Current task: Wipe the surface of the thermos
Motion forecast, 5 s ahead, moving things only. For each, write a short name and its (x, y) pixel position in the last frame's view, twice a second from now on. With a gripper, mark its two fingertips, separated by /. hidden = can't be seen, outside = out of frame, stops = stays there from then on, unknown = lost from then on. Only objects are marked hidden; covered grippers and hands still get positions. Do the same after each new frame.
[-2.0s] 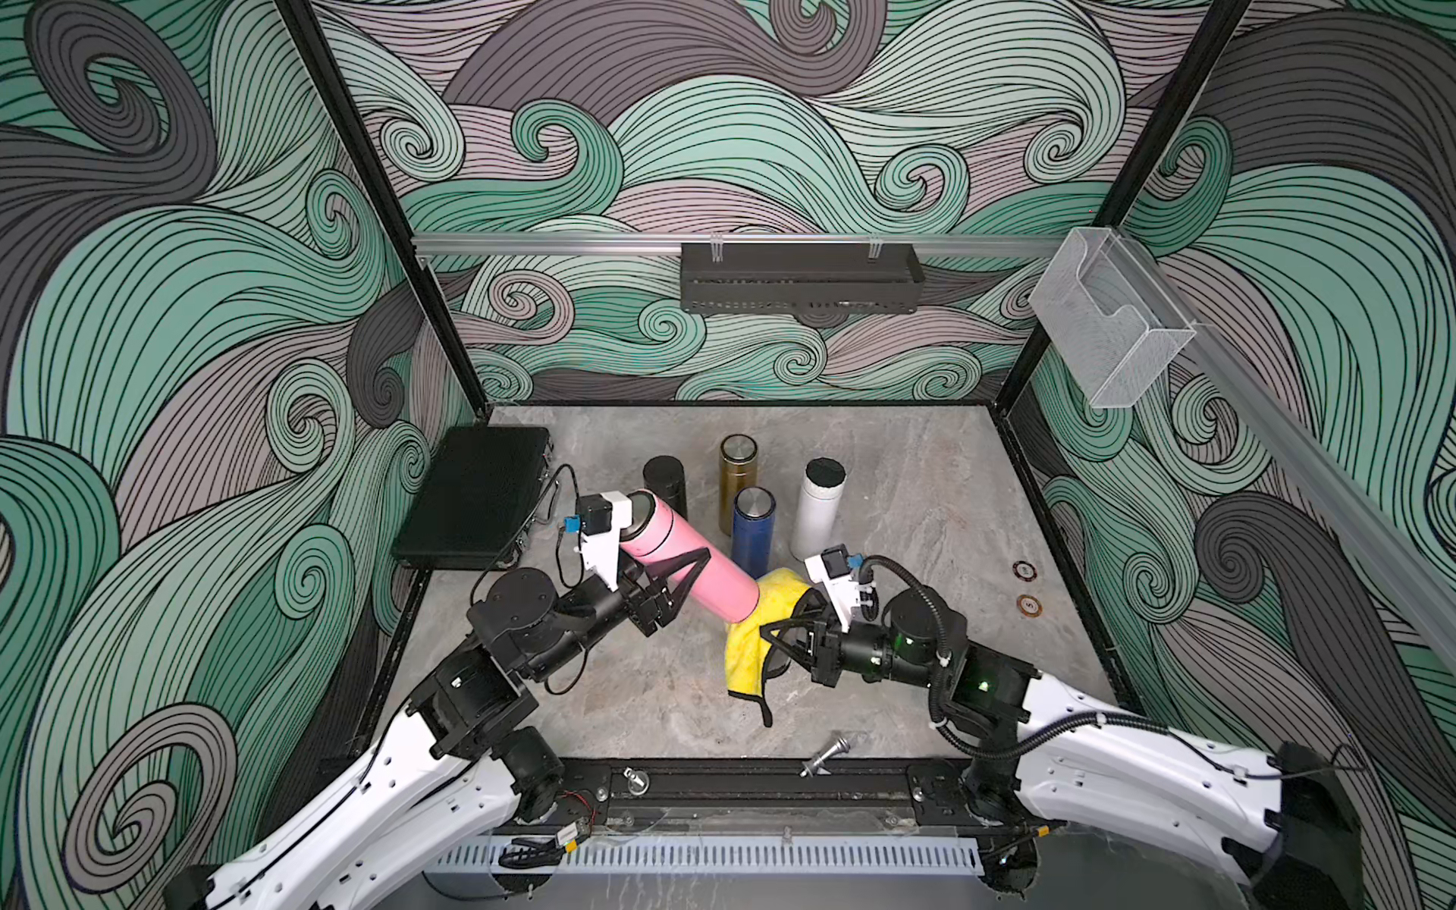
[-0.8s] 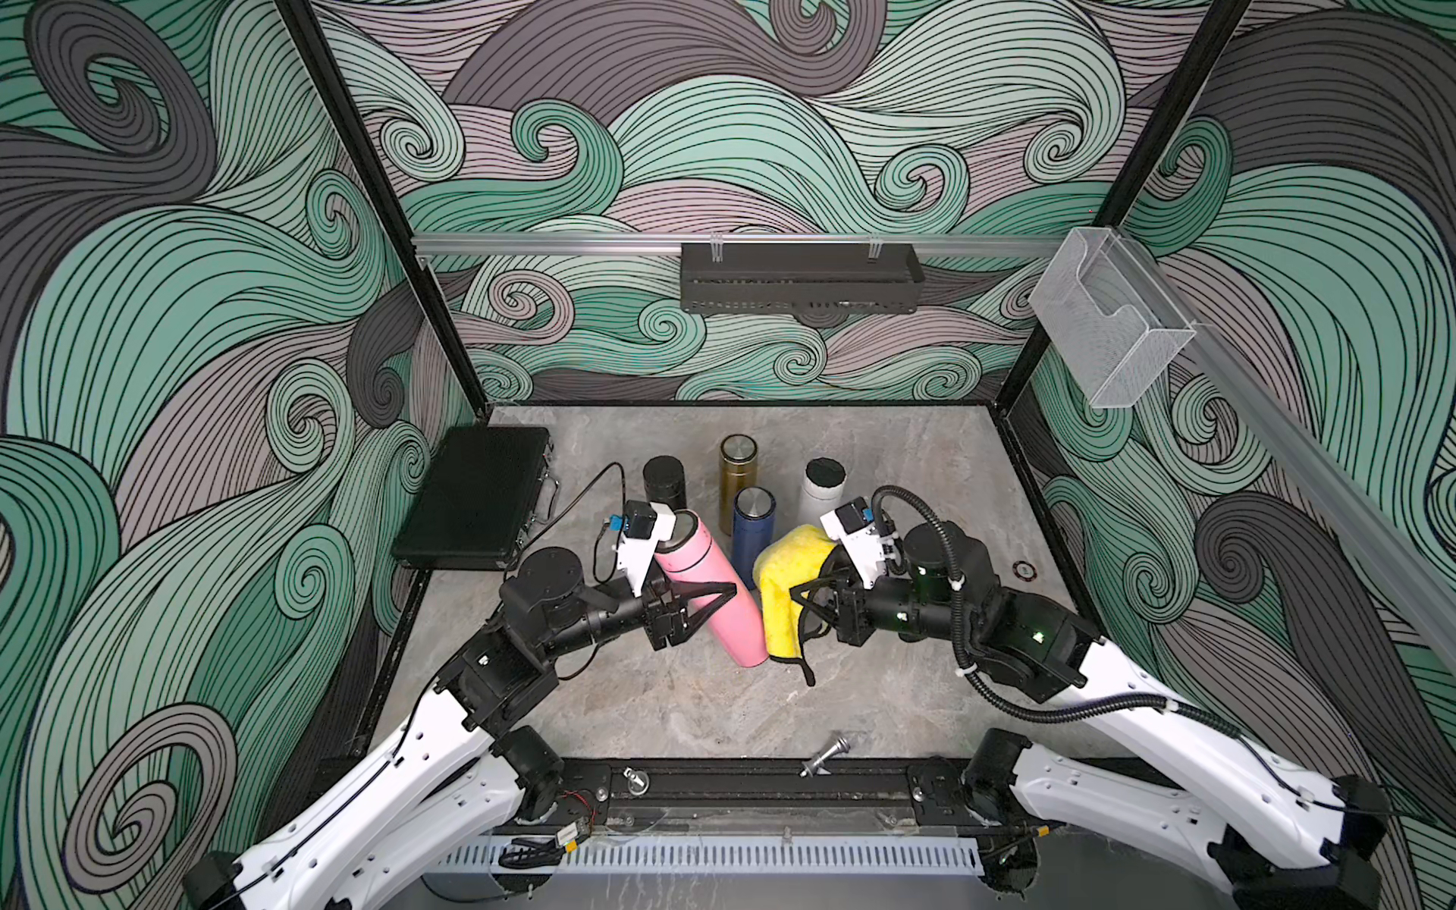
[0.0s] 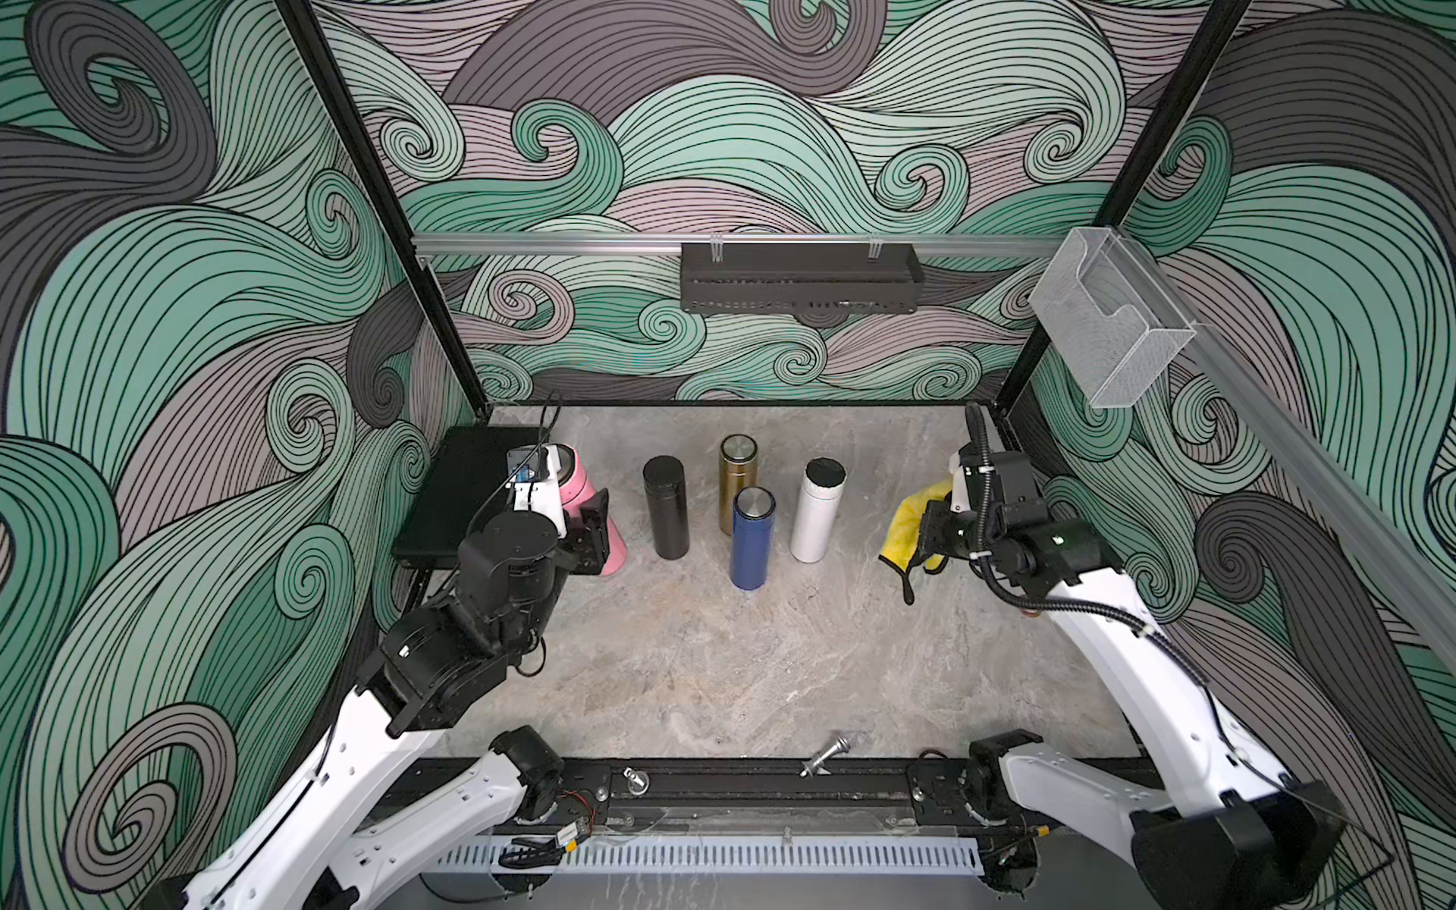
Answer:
pink thermos: (585, 510) (546, 473) (567, 457) (588, 442) (601, 432) stops
yellow cloth: (917, 530) (901, 514) (892, 510) (883, 505) (877, 506) stops
robot's left gripper: (556, 493)/(603, 493) (516, 466)/(557, 455) (546, 438)/(581, 428) (575, 421)/(606, 415) (583, 413)/(613, 408) (585, 416)/(616, 411) (587, 420)/(617, 416) (575, 420)/(625, 412) (570, 416)/(622, 408) (562, 396)/(620, 387) (526, 414)/(593, 393)
robot's right gripper: (925, 524)/(931, 525) (912, 506)/(916, 508) (897, 501)/(901, 502) (893, 495)/(897, 497) (885, 498)/(889, 500) (883, 497)/(890, 500) (882, 497)/(891, 500) (873, 495)/(897, 504) (866, 489)/(907, 505) (878, 487)/(929, 506) (873, 472)/(924, 489)

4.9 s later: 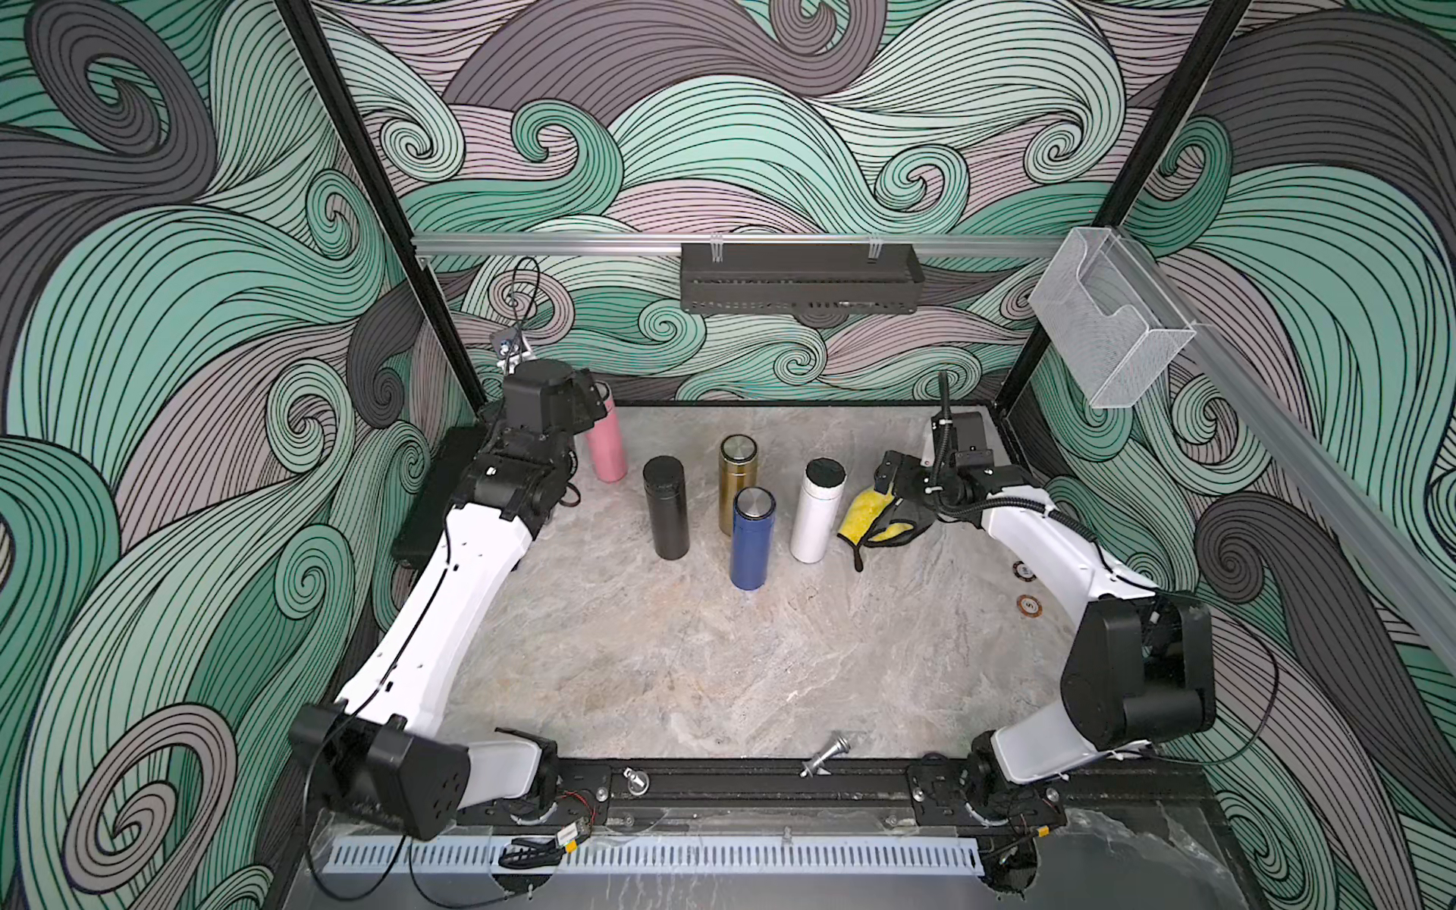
black thermos: (667, 507) (667, 507) (667, 507) (667, 507) (667, 507) (667, 507) (667, 507) (668, 507) (654, 511) (642, 526) (642, 539)
robot's left gripper: (513, 402)/(579, 378) (571, 469)/(638, 460) (621, 481)/(681, 481) (642, 508)/(697, 518) (643, 495)/(698, 503) (634, 491)/(688, 494) (642, 480)/(690, 482) (650, 475)/(684, 477) (631, 472)/(666, 476) (632, 489)/(666, 497) (622, 503)/(656, 507)
robot's right gripper: (876, 474)/(927, 491) (866, 500)/(918, 515) (861, 500)/(912, 515) (861, 501)/(912, 514) (859, 500)/(910, 512) (859, 500)/(910, 512) (859, 500)/(910, 512) (858, 501)/(909, 514) (857, 503)/(908, 521) (891, 498)/(944, 523) (881, 502)/(932, 521)

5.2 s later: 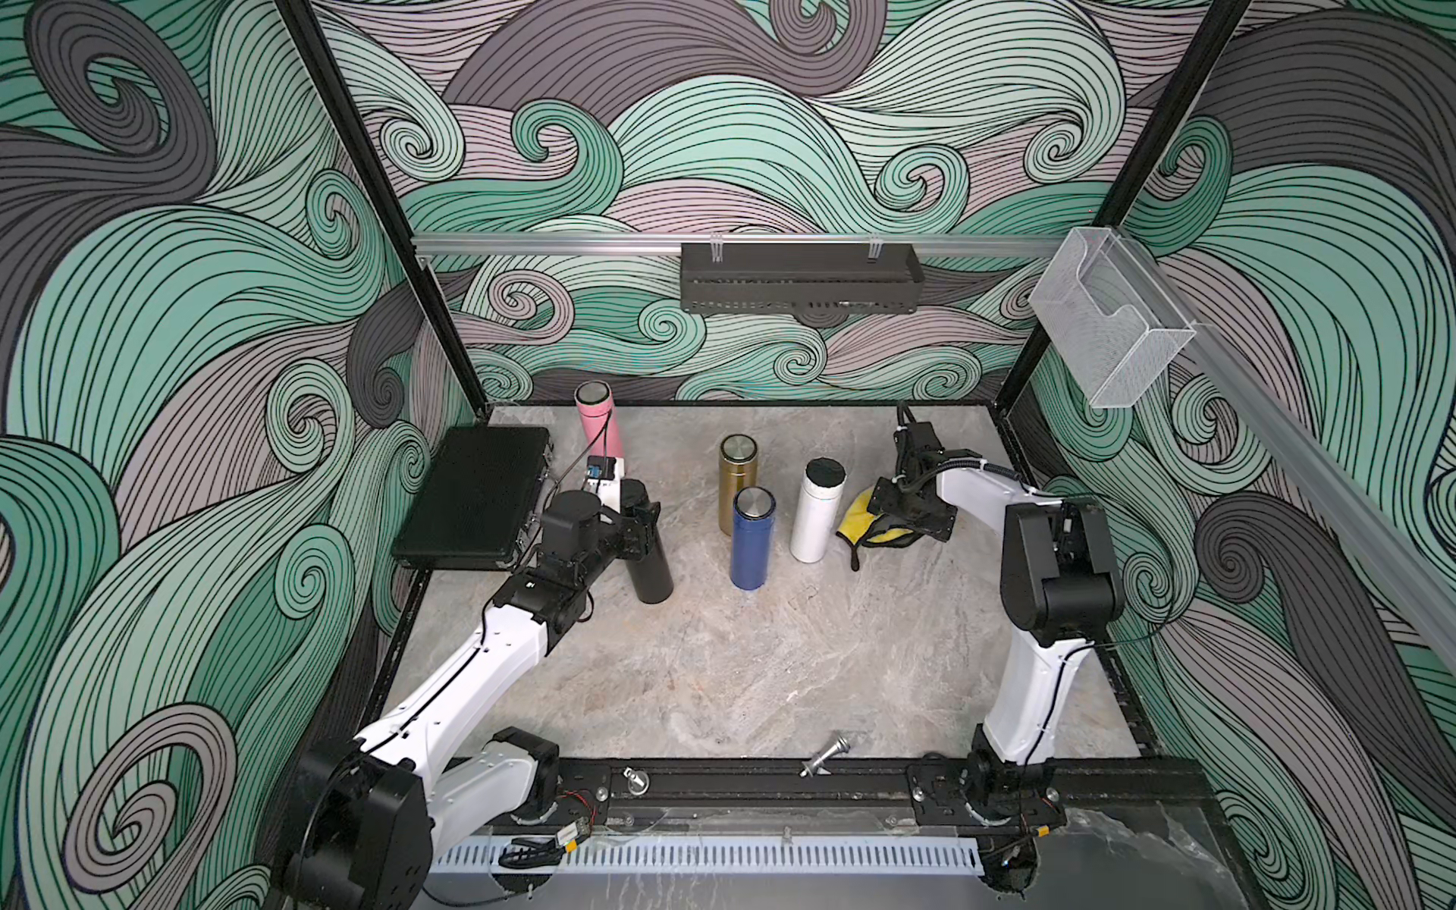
black thermos: (642, 541) (643, 540) (644, 538) (644, 539) (645, 544) (645, 547) (638, 540) (631, 534) (625, 520) (618, 510) (616, 506)
yellow cloth: (878, 516) (882, 505) (887, 505) (881, 530) (859, 587) (828, 630) (758, 618) (687, 605) (661, 593) stops
robot's left gripper: (622, 504)/(657, 507) (625, 501)/(659, 505) (626, 502)/(660, 506) (624, 498)/(658, 503) (620, 500)/(654, 502) (623, 511)/(657, 508) (618, 511)/(652, 509) (604, 507)/(638, 500) (597, 494)/(627, 478) (576, 492)/(607, 472) (565, 484)/(593, 461)
robot's right gripper: (880, 511)/(930, 531) (886, 498)/(932, 518) (902, 503)/(910, 506) (906, 524)/(910, 526) (898, 571)/(902, 573) (810, 634)/(814, 632) (659, 564)/(663, 560) (674, 584)/(678, 581) (627, 551)/(632, 548) (673, 573)/(677, 571) (621, 543)/(626, 540)

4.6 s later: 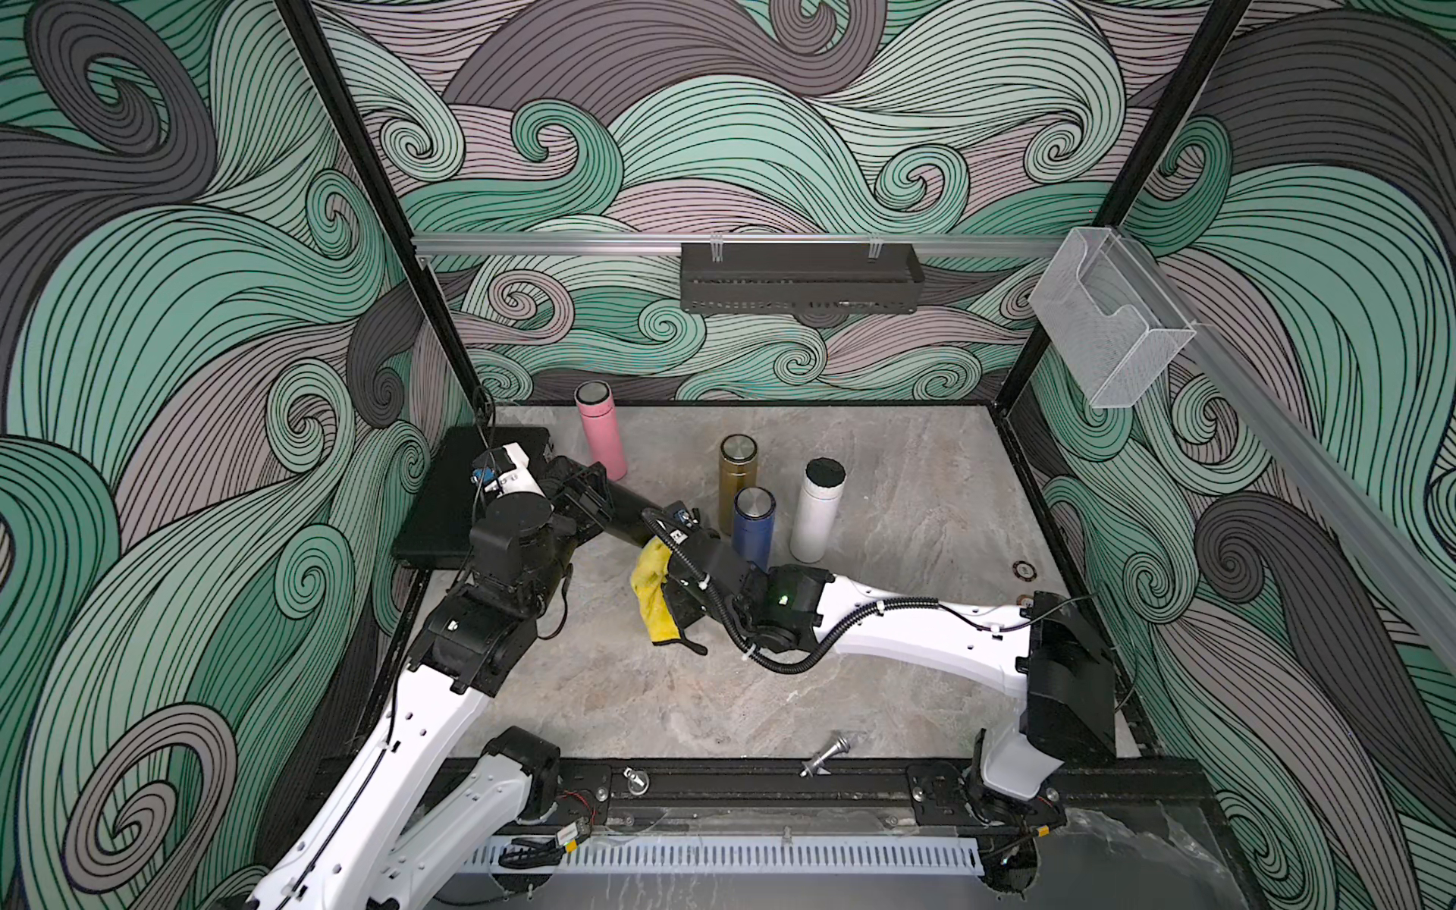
black thermos: (616, 507) (616, 505) (616, 503) (633, 532) (672, 568) (682, 570) (698, 578) (711, 587) (718, 598) stops
yellow cloth: (660, 589) (663, 581) (667, 573) (712, 561) (727, 587) (749, 607) (758, 596) (775, 599) (777, 586) (784, 591) (783, 574)
robot's left gripper: (572, 490)/(602, 470) (563, 484)/(592, 461) (575, 480)/(610, 465) (598, 495)/(636, 496) (654, 519)/(682, 536) (666, 518)/(690, 544) (686, 528)/(703, 562) (713, 533)/(720, 571) (722, 543)/(726, 584) (725, 539)/(728, 583) (744, 549)/(743, 593)
robot's right gripper: (668, 570)/(672, 567) (621, 543)/(625, 541) (674, 557)/(678, 554) (717, 557)/(720, 555) (716, 576)/(718, 574) (753, 595)/(756, 593) (748, 602)/(750, 600) (778, 580)/(780, 579) (755, 565)/(756, 564) (789, 596)/(790, 594) (757, 580)/(758, 579)

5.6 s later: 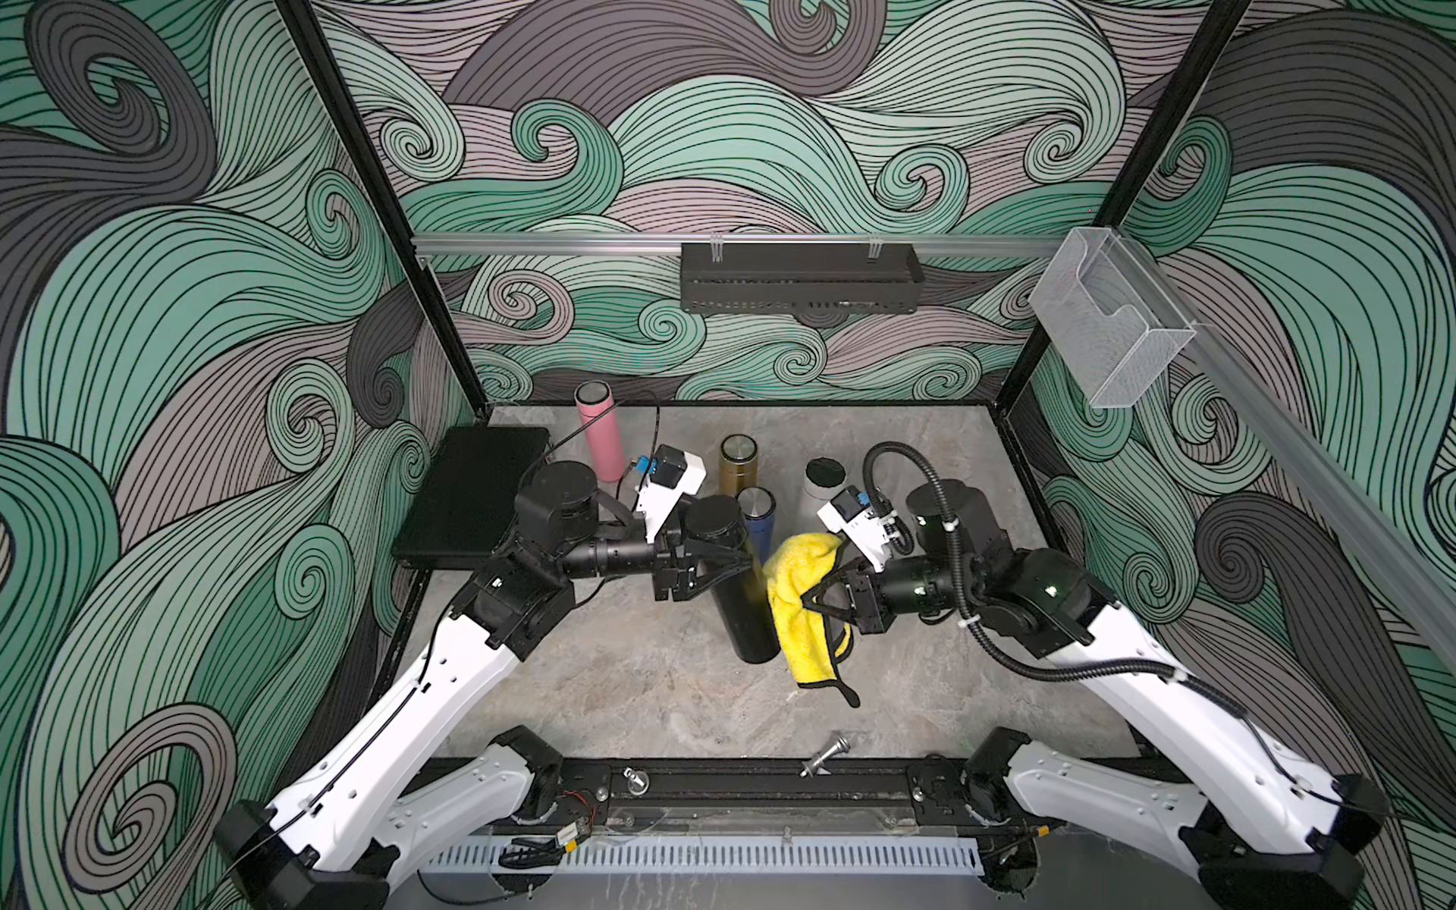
black thermos: (735, 580) (702, 522) (682, 485) (670, 488) (665, 512) (666, 539) (665, 556) (661, 556) (662, 555) (659, 554) (643, 526)
yellow cloth: (808, 607) (728, 603) (676, 572) (726, 538) (743, 515) (699, 495) (661, 491) (653, 515) (656, 513) (665, 519) (679, 577)
robot's left gripper: (736, 522)/(748, 556) (686, 472)/(716, 483) (652, 457)/(684, 450) (627, 450)/(661, 440) (637, 511)/(673, 526) (650, 522)/(685, 541) (657, 522)/(691, 541) (651, 528)/(686, 546) (656, 523)/(691, 541) (649, 523)/(684, 539) (624, 496)/(664, 501)
robot's right gripper: (802, 602)/(804, 599) (720, 590)/(723, 586) (667, 533)/(672, 529) (732, 543)/(737, 541) (778, 452)/(783, 451) (708, 455)/(712, 454) (656, 485)/(660, 484) (660, 526)/(664, 525) (649, 501)/(653, 500) (663, 522)/(667, 520) (724, 566)/(728, 563)

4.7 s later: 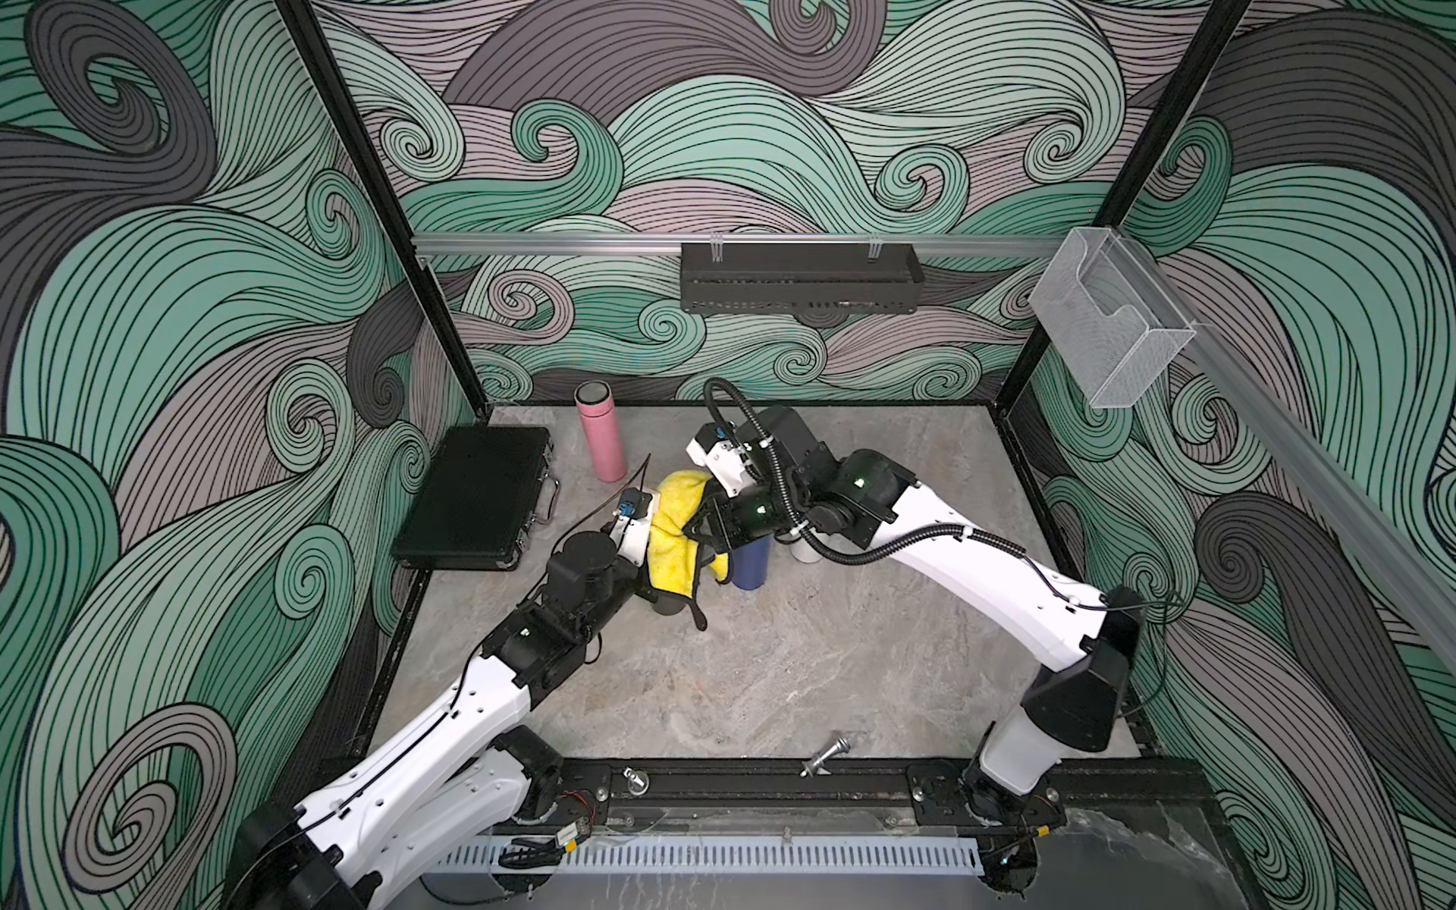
black thermos: (655, 553) (635, 507) (623, 505) (596, 503) (591, 505) (658, 498) (698, 507) (689, 505) (678, 514) stops
yellow cloth: (680, 535) (678, 605) (605, 582) (651, 571) (701, 637) (776, 642) (778, 587) (778, 601) (769, 585) (744, 610) (762, 580)
robot's left gripper: (646, 521)/(682, 536) (593, 474)/(634, 466) (571, 485)/(605, 462) (543, 485)/(579, 461) (542, 480)/(580, 462) (612, 462)/(640, 450) (652, 465)/(672, 453) (644, 465)/(666, 453) (635, 473)/(658, 463) (633, 471)/(656, 461) (634, 485)/(658, 475)
robot's right gripper: (687, 533)/(691, 532) (685, 593)/(689, 589) (610, 558)/(615, 555) (667, 560)/(672, 558) (712, 631)/(716, 628) (783, 633)/(786, 631) (776, 576)/(780, 575) (776, 591)/(779, 589) (765, 576)/(769, 574) (737, 599)/(741, 596) (785, 553)/(789, 551)

